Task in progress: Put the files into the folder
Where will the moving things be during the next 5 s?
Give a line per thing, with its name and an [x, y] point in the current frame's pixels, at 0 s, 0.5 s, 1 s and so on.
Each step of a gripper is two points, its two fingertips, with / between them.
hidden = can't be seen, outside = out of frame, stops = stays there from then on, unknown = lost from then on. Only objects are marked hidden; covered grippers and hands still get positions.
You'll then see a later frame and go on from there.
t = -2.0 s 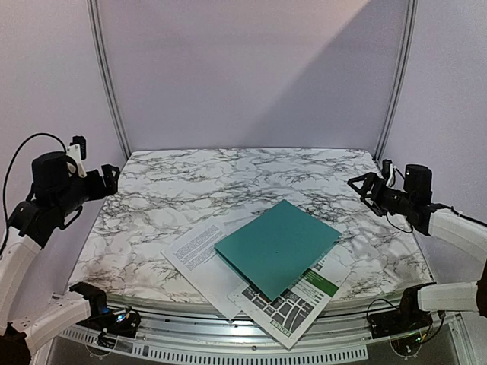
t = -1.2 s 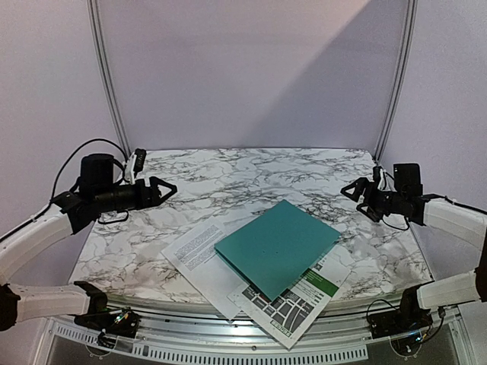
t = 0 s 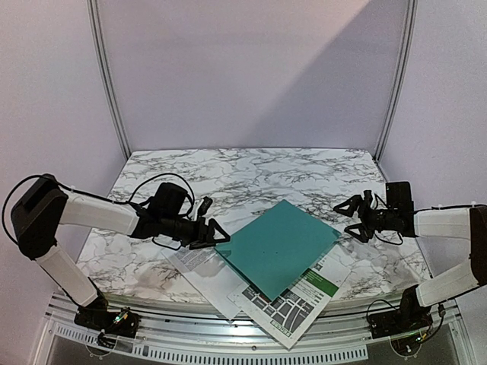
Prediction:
teal folder: [277, 248] [277, 248] [279, 248] [282, 246] [270, 219] [234, 191] [232, 186] [247, 191] [261, 199] [263, 207] [263, 208]
robot's left gripper: [216, 244]/[230, 239] [216, 243]/[231, 239] [223, 246]/[236, 243] [237, 243]/[243, 240] [244, 221]/[244, 221] [232, 161]/[232, 161] [260, 170]/[260, 171] [283, 191]/[287, 194] [303, 215]/[318, 224] [289, 209]/[311, 219] [245, 222]/[266, 232]
robot's right gripper: [334, 209]/[345, 229] [334, 209]/[344, 229] [334, 210]/[344, 230] [334, 212]/[344, 233] [334, 213]/[346, 232] [338, 195]/[353, 213] [337, 185]/[349, 202] [339, 184]/[351, 201] [339, 197]/[349, 215] [337, 207]/[347, 226] [331, 220]/[343, 238]

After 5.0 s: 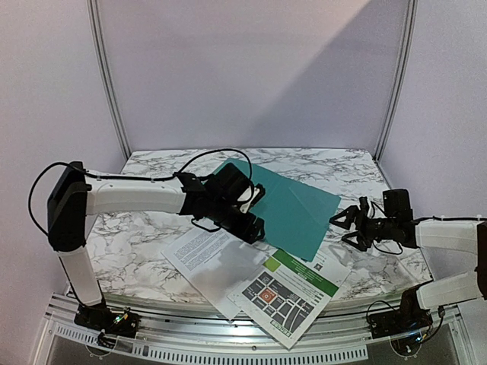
robot's left gripper: [243, 225]/[264, 236] [243, 244]/[263, 258] [248, 266]/[268, 282] [255, 270]/[274, 286] [255, 268]/[275, 286] [256, 274]/[275, 290] [266, 275]/[284, 287] [279, 280]/[296, 290] [278, 280]/[294, 288] [273, 281]/[288, 288] [271, 283]/[285, 290]
robot's right gripper: [331, 220]/[342, 238] [325, 227]/[341, 240] [323, 232]/[343, 242] [324, 233]/[344, 243] [325, 237]/[345, 246] [328, 238]/[348, 248] [329, 262]/[346, 274] [321, 289]/[338, 298] [312, 302]/[329, 309] [308, 297]/[318, 303] [311, 285]/[314, 287]

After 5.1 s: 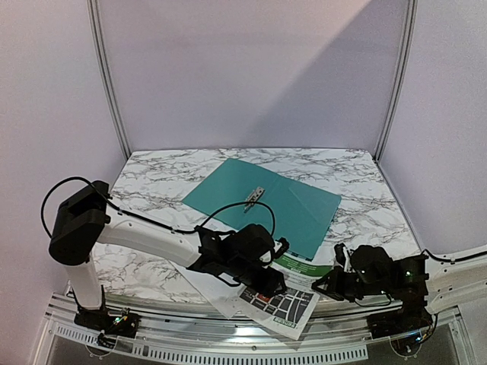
green and white map flyer: [288, 285] [317, 255] [347, 225] [354, 196] [336, 176] [302, 162] [270, 164] [255, 166] [245, 170] [241, 166] [210, 155]
robot's left gripper: [271, 283]/[285, 290] [265, 267]/[287, 278] [247, 240]/[275, 256] [224, 224]/[254, 240] [212, 212]/[240, 225] [214, 192]/[234, 200] [214, 180]/[226, 184] [216, 180]/[223, 183] [220, 175]/[217, 179] [215, 176]/[215, 176] [202, 158]/[202, 158]
robot's right gripper: [313, 285]/[314, 286] [329, 261]/[329, 262] [354, 227]/[354, 227] [361, 198]/[362, 198] [349, 175]/[350, 175] [312, 161]/[312, 161] [284, 160]/[284, 160] [277, 162]/[277, 162] [275, 170]/[275, 170] [279, 175]/[280, 174] [286, 186]/[309, 185]

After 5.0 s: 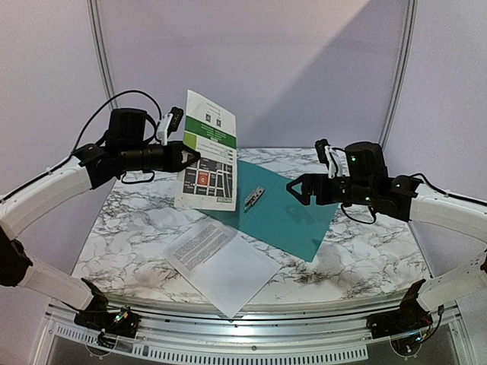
green and white map flyer: [208, 154] [195, 140] [217, 154] [220, 167] [214, 185] [204, 191] [201, 194] [202, 195] [207, 195] [214, 195] [223, 194]
robot's left gripper: [199, 156]/[199, 156] [186, 144]/[186, 144] [207, 151]/[207, 151] [215, 162]/[215, 162] [205, 171]/[205, 171] [195, 176]/[195, 176] [186, 191]/[188, 191] [178, 193]/[189, 193] [179, 190]/[191, 188] [187, 188]/[189, 188] [199, 182]/[199, 182]
robot's right gripper: [288, 187]/[312, 186] [301, 203]/[328, 202] [300, 215]/[326, 213] [302, 221]/[326, 222] [301, 229]/[324, 229] [299, 236]/[322, 236] [297, 238]/[320, 239] stops

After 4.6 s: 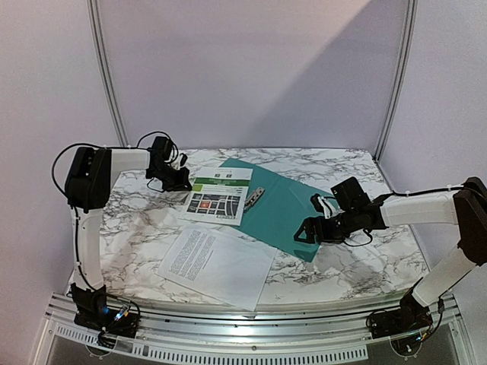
green and white map flyer: [218, 195] [225, 193] [228, 192] stops
robot's left gripper: [191, 189]/[191, 189] [204, 175]/[204, 175] [209, 175]/[213, 176] [199, 178]/[210, 179] [199, 183]/[212, 183] [199, 189]/[214, 188] [203, 186]/[216, 186] [204, 184]/[218, 184] [194, 176]/[215, 177] [189, 186]/[209, 187] [192, 194]/[211, 192]

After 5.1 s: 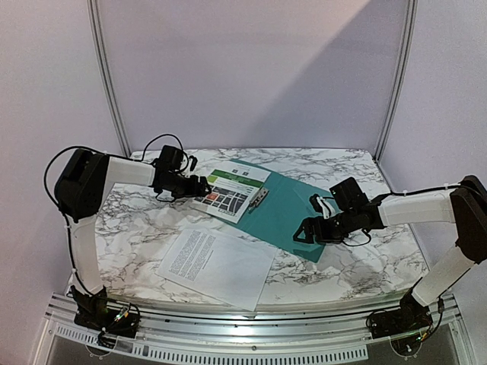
teal folder: [267, 208] [281, 210] [291, 208] stops
green and white map flyer: [229, 191] [241, 198] [247, 206] [248, 206] [250, 206] [253, 206] stops
robot's left gripper: [193, 194]/[211, 192] [203, 205]/[221, 203] [213, 222]/[233, 222] [210, 207]/[230, 207] [218, 203]/[238, 203] [222, 198]/[241, 198] [227, 190]/[245, 191] [218, 174]/[242, 177] [210, 169]/[233, 171] [238, 185]/[256, 189] [251, 201]/[264, 205]
robot's right gripper: [295, 238]/[316, 239] [298, 239]/[320, 240] [303, 233]/[327, 231] [303, 232]/[327, 230] [303, 231]/[327, 229] [302, 232]/[326, 230] [302, 233]/[325, 232] [294, 225]/[315, 225] [292, 221]/[312, 225] [290, 219]/[308, 227] [285, 221]/[301, 231]

